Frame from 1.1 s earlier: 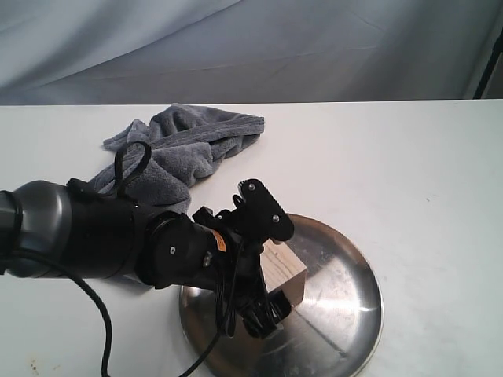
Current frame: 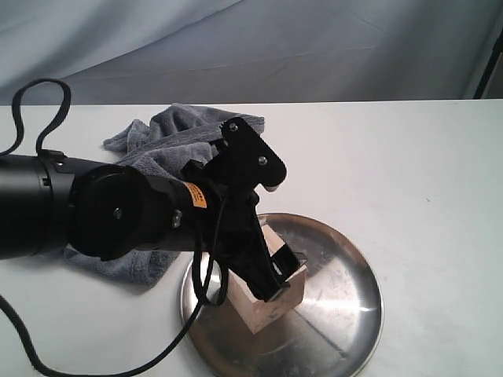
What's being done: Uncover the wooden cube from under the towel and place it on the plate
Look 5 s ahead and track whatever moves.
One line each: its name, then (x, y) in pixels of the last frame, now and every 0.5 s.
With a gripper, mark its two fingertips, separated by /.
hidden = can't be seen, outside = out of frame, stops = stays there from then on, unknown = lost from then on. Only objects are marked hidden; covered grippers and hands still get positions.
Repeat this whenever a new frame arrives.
robot's left gripper: (257, 205)/(306, 270) (217, 205)/(247, 230) (160, 202)/(187, 212) (153, 216)/(164, 221) (21, 263)/(22, 263) outside outside outside outside stops

